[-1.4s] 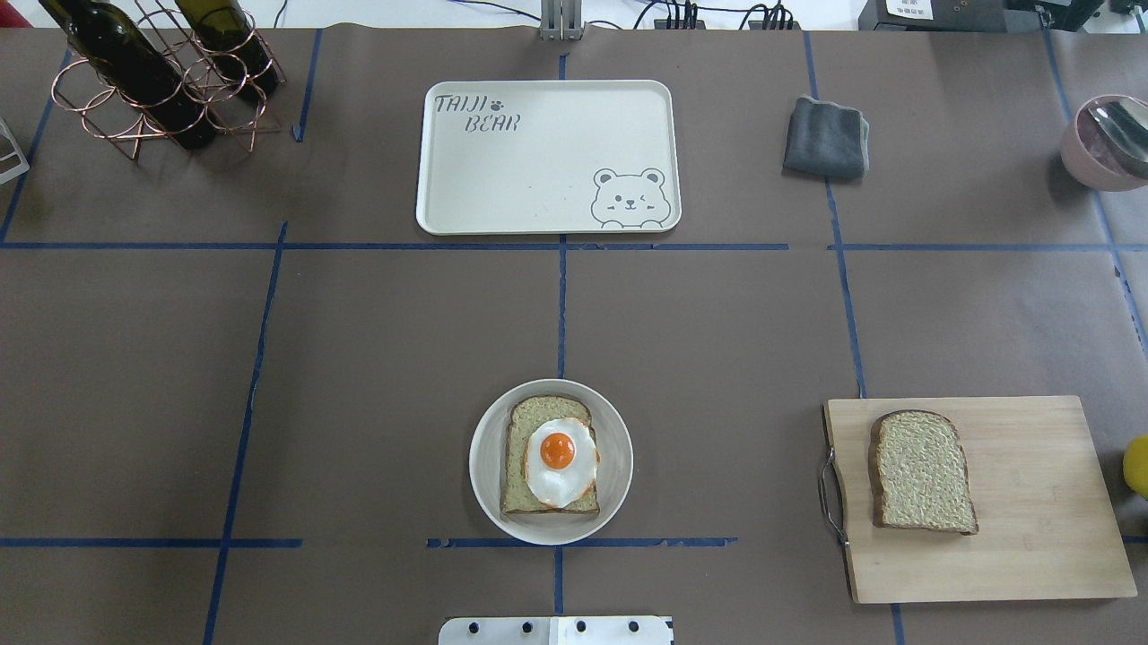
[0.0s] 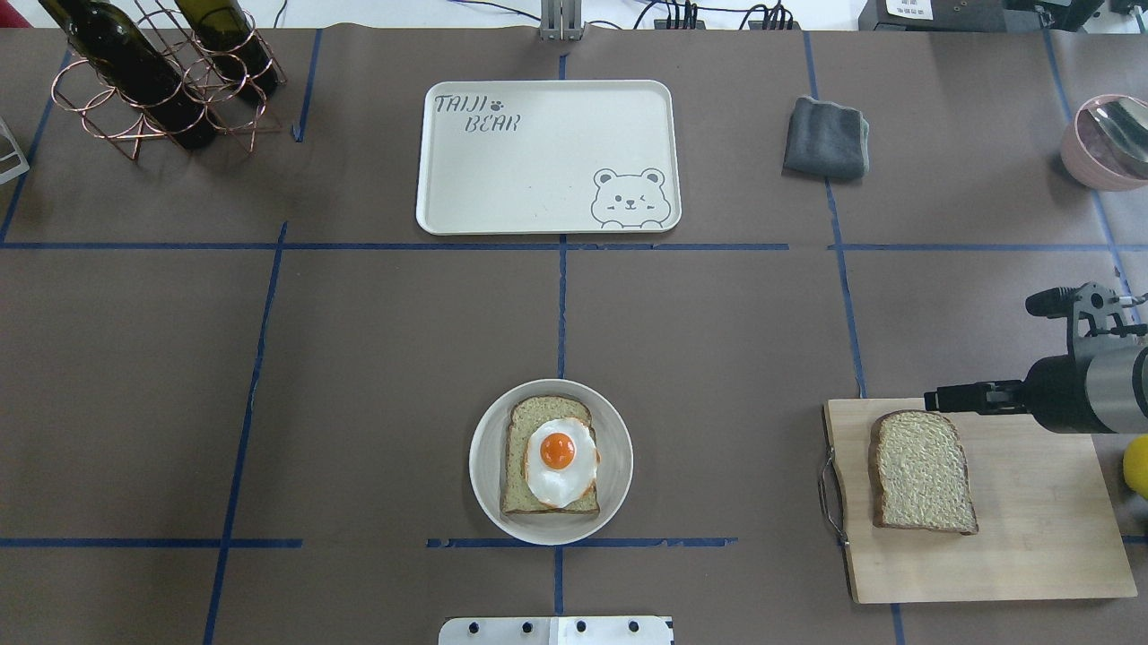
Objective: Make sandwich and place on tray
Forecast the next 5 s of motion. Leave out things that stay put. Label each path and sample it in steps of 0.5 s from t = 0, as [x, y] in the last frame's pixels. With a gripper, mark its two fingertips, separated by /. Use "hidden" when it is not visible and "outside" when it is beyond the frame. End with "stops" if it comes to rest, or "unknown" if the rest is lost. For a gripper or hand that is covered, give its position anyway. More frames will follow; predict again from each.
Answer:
plain bread slice: [922, 473] [922, 473] [922, 473] [922, 473] [923, 472] [922, 471] [891, 461] [792, 433] [657, 409] [561, 430] [554, 440]
robot's right gripper: [926, 401]/[983, 400] [925, 437]/[964, 436] [942, 446]/[979, 446] [939, 456]/[972, 455] [942, 462]/[965, 461] [945, 460]/[951, 459] [923, 451]/[929, 451] [828, 421]/[832, 421] [681, 393]/[686, 393] [585, 422]/[590, 422] [585, 429]/[590, 429]

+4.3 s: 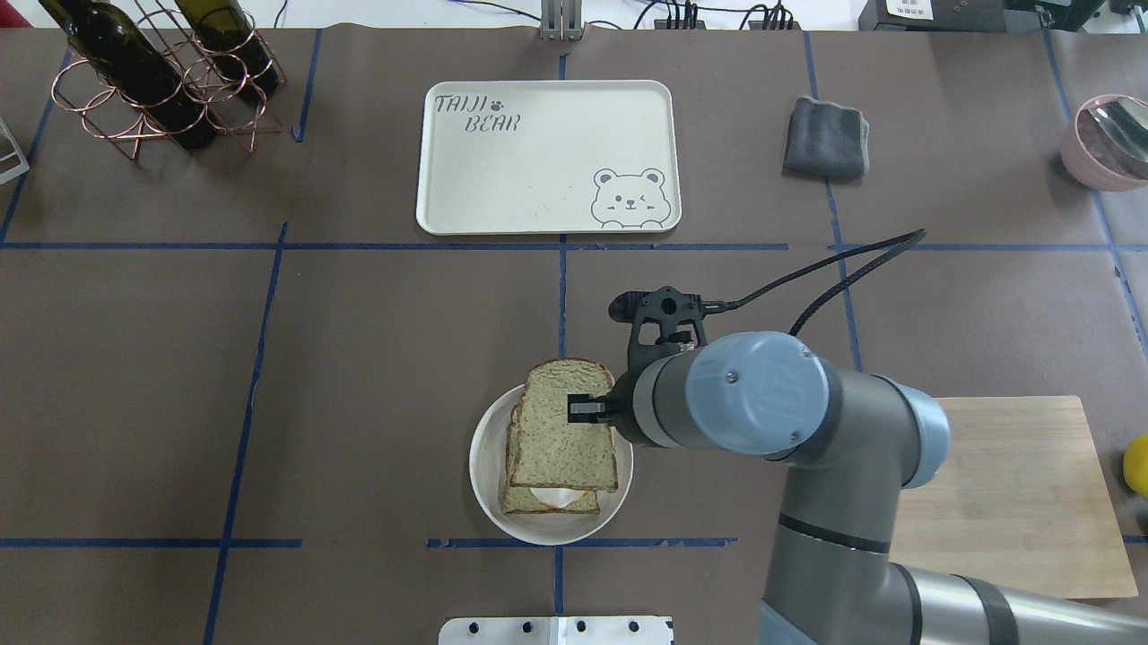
plain bread slice: [563, 426] [556, 437] [550, 445] stops
robot's left gripper: outside outside outside outside outside outside outside [144, 246]/[200, 255] [298, 341]/[359, 337] [400, 402]/[461, 395] [439, 419]/[486, 414]
robot's right gripper: [600, 413]/[606, 413] [583, 428]/[589, 428] [580, 430]/[593, 429] [555, 426]/[626, 421] [654, 335]/[727, 318] [909, 233]/[972, 203] outside outside stops

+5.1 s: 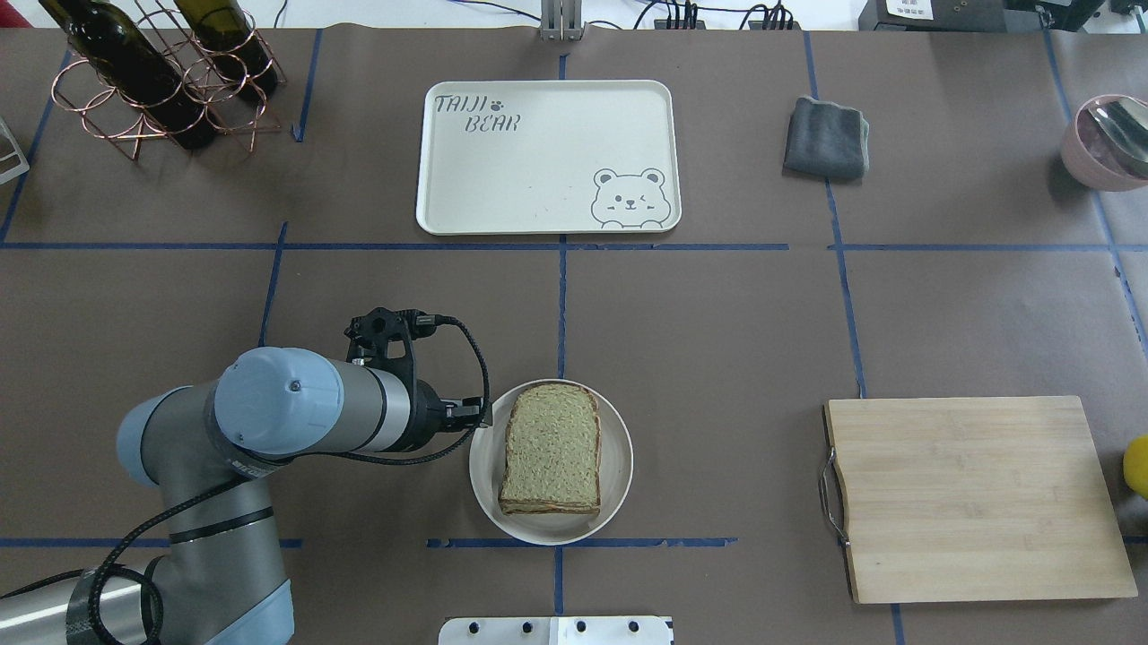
plain bread slice: [551, 448] [551, 448] [551, 448] [554, 447] [560, 445] [550, 362] [545, 242] [551, 132] stops
round white plate: [551, 460] [551, 460] [551, 460] [553, 460] [557, 459] [547, 378] [539, 261] [542, 154] [544, 142] stops
bread slice: [551, 457] [551, 457] [551, 457] [553, 456] [557, 455] [548, 375] [542, 258] [545, 154] [545, 144] stops
robot's left gripper: [442, 422]/[486, 418] [456, 451]/[492, 449] [467, 458]/[487, 457] [472, 458]/[482, 458] [479, 457]/[482, 457] [465, 385]/[468, 385] [453, 244]/[456, 243] [466, 154]/[468, 154] [478, 139]/[481, 138] stops

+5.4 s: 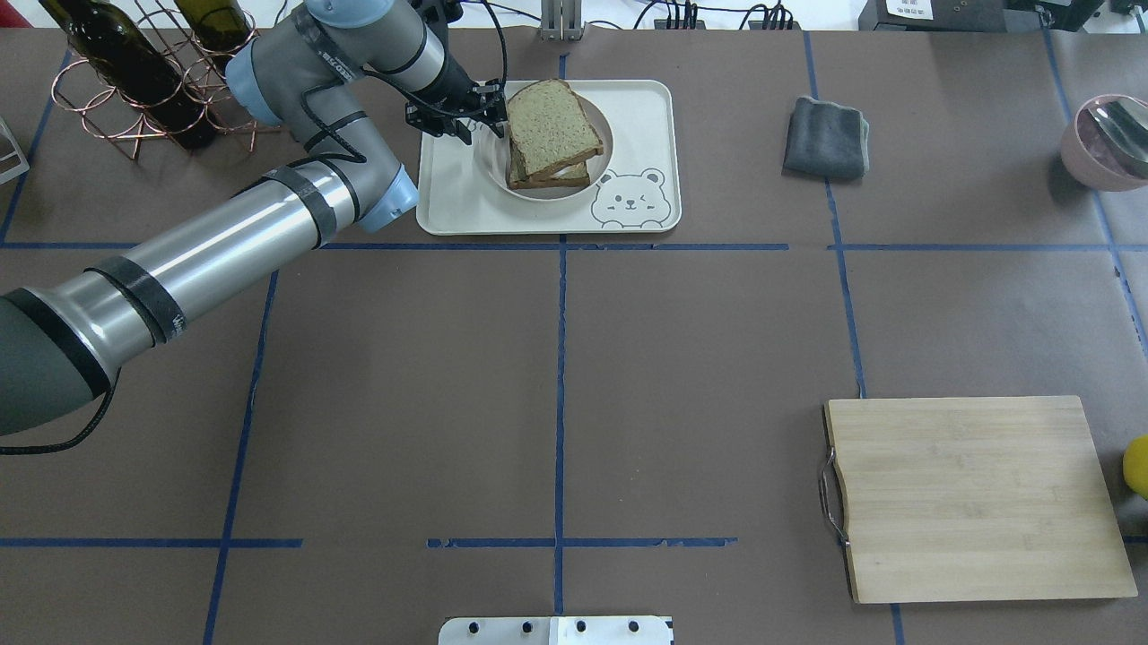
robot's left gripper: [473, 139]/[499, 134] [453, 114]/[511, 105] [360, 119]/[421, 120] [173, 109]/[240, 126] outside outside outside stops

